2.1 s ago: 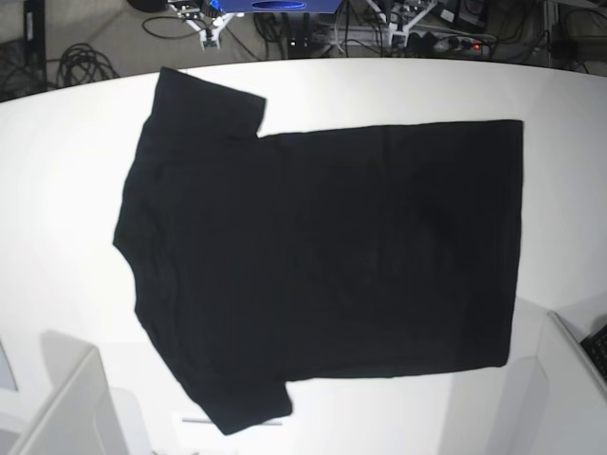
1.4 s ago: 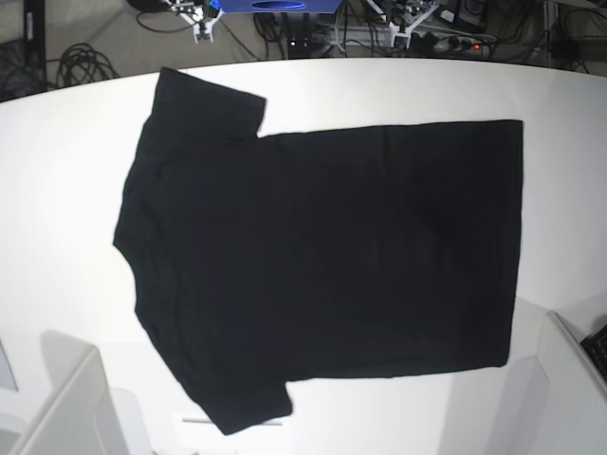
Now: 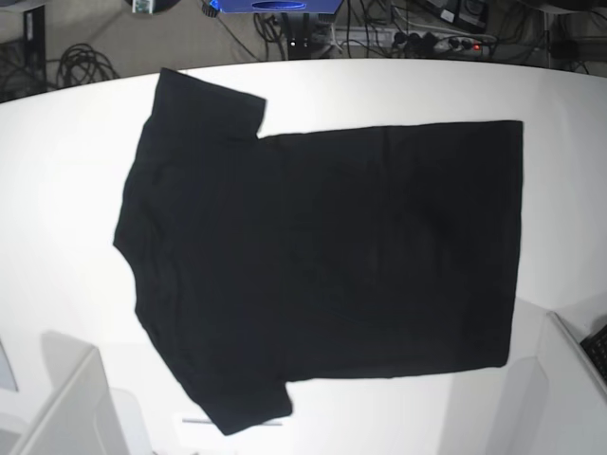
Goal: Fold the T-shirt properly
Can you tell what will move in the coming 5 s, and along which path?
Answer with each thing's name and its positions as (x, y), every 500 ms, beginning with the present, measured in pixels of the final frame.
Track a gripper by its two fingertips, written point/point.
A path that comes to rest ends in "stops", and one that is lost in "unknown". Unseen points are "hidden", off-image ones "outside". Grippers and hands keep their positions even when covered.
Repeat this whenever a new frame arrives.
black T-shirt: (311, 252) (311, 252) (311, 252) (311, 252) (311, 252) (311, 252) (311, 252) (311, 252) (311, 252) (315, 242) (317, 234)
robot's left gripper: outside (448, 12)/(448, 12) (483, 61)/(483, 61) (578, 99)/(548, 106) (594, 104)/(569, 112) (573, 113)/(547, 120) (543, 105)/(520, 115) (530, 134)/(508, 145) (509, 143)/(507, 144) (513, 131)/(512, 131) (515, 116)/(514, 116)
robot's right gripper: outside (120, 22)/(120, 22) (85, 111)/(85, 111) (149, 148)/(113, 133) (150, 135)/(123, 119) (172, 131)/(151, 121) (164, 121)/(163, 121) (164, 121)/(163, 121) (164, 122)/(163, 121) (163, 119)/(162, 119) (158, 101)/(158, 101)

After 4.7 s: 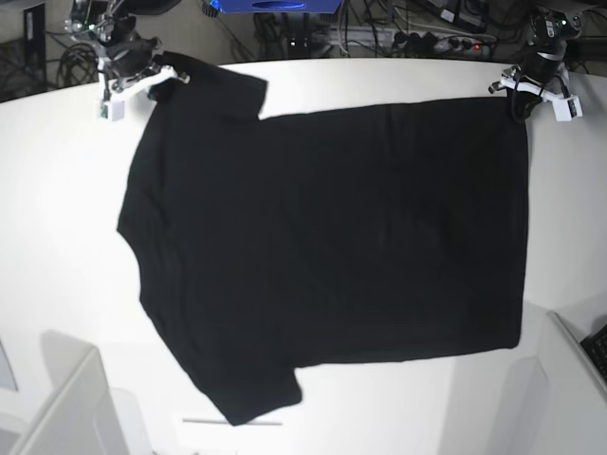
black T-shirt: (318, 235) (317, 234) (317, 232) (319, 240) (321, 253) (321, 261) (321, 269) (321, 276) stops
robot's left gripper: (514, 123)/(513, 123) (516, 122)/(515, 122) (519, 139)/(518, 140) (522, 163)/(521, 163) (528, 174)/(527, 174) (534, 181)/(533, 181) (531, 192)/(530, 192) (533, 216)/(532, 217) (523, 221)/(522, 222) (532, 219)/(513, 234) (552, 174)/(525, 197)
robot's right gripper: (162, 103)/(161, 103) (157, 113)/(157, 112) (159, 152)/(158, 152) (159, 198)/(158, 198) (170, 219)/(169, 219) (175, 245)/(174, 244) (189, 259)/(189, 259) (183, 282)/(183, 282) (183, 283)/(182, 282) (187, 283)/(176, 278) (161, 254)/(146, 248)

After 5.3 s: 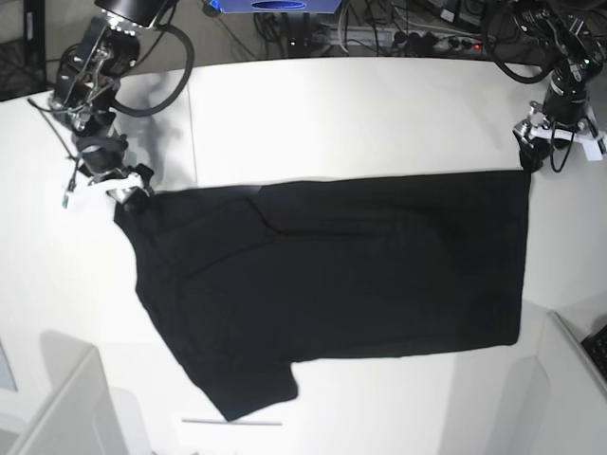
black T-shirt: (320, 276) (320, 276) (320, 276) (319, 273) (316, 258) (314, 242) (311, 224) (309, 205) (307, 191) (306, 187) (306, 186)
robot's left gripper: (555, 152)/(529, 172) (542, 167)/(521, 190) (538, 180)/(519, 204) (536, 181)/(520, 201) (516, 188)/(515, 189) (525, 156)/(524, 157) (522, 136)/(521, 137) (517, 118)/(516, 118) (517, 105)/(516, 105) (519, 102)/(517, 103) (554, 87)/(525, 103)
robot's right gripper: (135, 218)/(118, 204) (134, 205)/(118, 190) (131, 214)/(120, 196) (134, 226)/(124, 209) (124, 211)/(123, 209) (115, 185)/(114, 183) (103, 167)/(102, 165) (97, 144)/(96, 143) (100, 119)/(98, 117) (105, 112)/(103, 111) (76, 116)/(64, 103)

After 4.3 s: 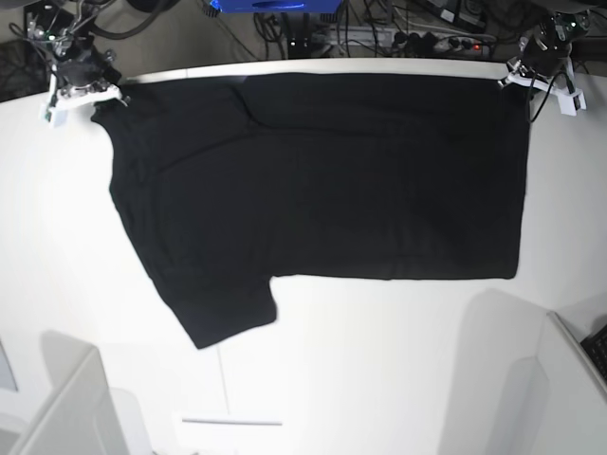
robot's left gripper: (518, 102)/(516, 103) (535, 96)/(509, 111) (591, 104)/(567, 118) (583, 135)/(582, 135) (585, 132)/(584, 132) (585, 133)/(585, 133) (589, 146)/(589, 146) outside/(588, 222) (562, 260)/(528, 270) (535, 275)/(501, 283) (519, 281)/(485, 289)
robot's right gripper: (104, 112)/(103, 111) (106, 114)/(93, 102) (81, 163)/(66, 151) (142, 271)/(125, 263) (163, 315)/(141, 306) (186, 317)/(158, 310) (169, 308)/(169, 308) stops

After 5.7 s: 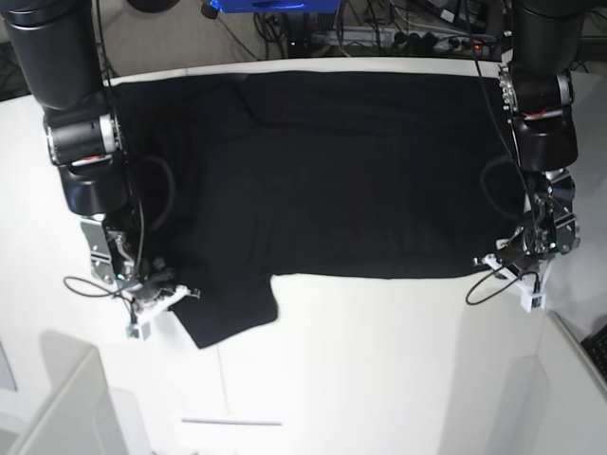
black T-shirt: (306, 186) (305, 184) (305, 184) (305, 182) (303, 178) (300, 171) (301, 164) (305, 149) (303, 144) (304, 140) (307, 137)
robot's left gripper: (496, 278)/(495, 278) (495, 287)/(494, 287) (504, 271)/(502, 271) (506, 262)/(505, 261) (497, 240)/(496, 240) (503, 220)/(502, 220) (521, 221)/(520, 220) (517, 211)/(516, 210) (527, 198)/(525, 198) (530, 192)/(528, 192) (525, 183)/(524, 183)
robot's right gripper: (169, 306)/(169, 306) (163, 301)/(162, 301) (147, 308)/(147, 308) (156, 293)/(155, 293) (144, 277)/(144, 277) (137, 266)/(136, 266) (127, 258)/(127, 258) (118, 233)/(118, 233) (124, 216)/(123, 216) (113, 205)/(112, 205) (115, 176)/(115, 176)

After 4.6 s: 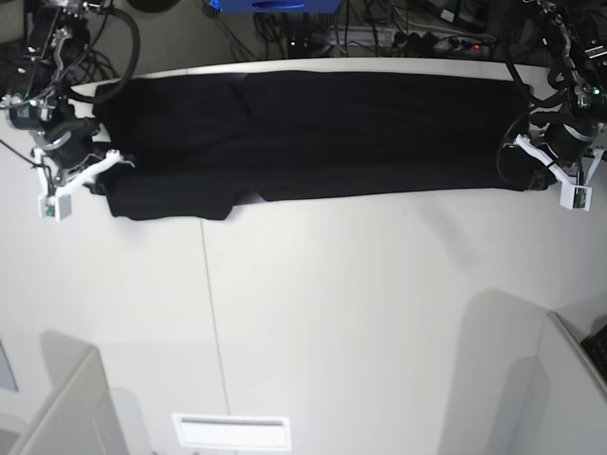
black T-shirt: (304, 139) (307, 137) (309, 135) (310, 135) (310, 135) (311, 138) (313, 147) (314, 159) (315, 174) (316, 188) (316, 192)
robot's left gripper: (529, 189)/(528, 189) (525, 183)/(524, 183) (527, 175)/(525, 175) (525, 168)/(524, 168) (576, 168)/(536, 165) (521, 158)/(521, 158) (513, 138)/(513, 138) (512, 174)/(512, 174) (513, 197)/(513, 197) (551, 209)/(550, 209) (573, 168)/(539, 189)
robot's right gripper: (106, 200)/(105, 200) (116, 170)/(115, 170) (118, 158)/(117, 158) (123, 153)/(122, 153) (134, 150)/(111, 144) (138, 164)/(138, 164) (140, 157)/(139, 157) (141, 188)/(141, 188) (138, 215)/(138, 215) (143, 233)/(143, 233) (146, 221)/(145, 221)

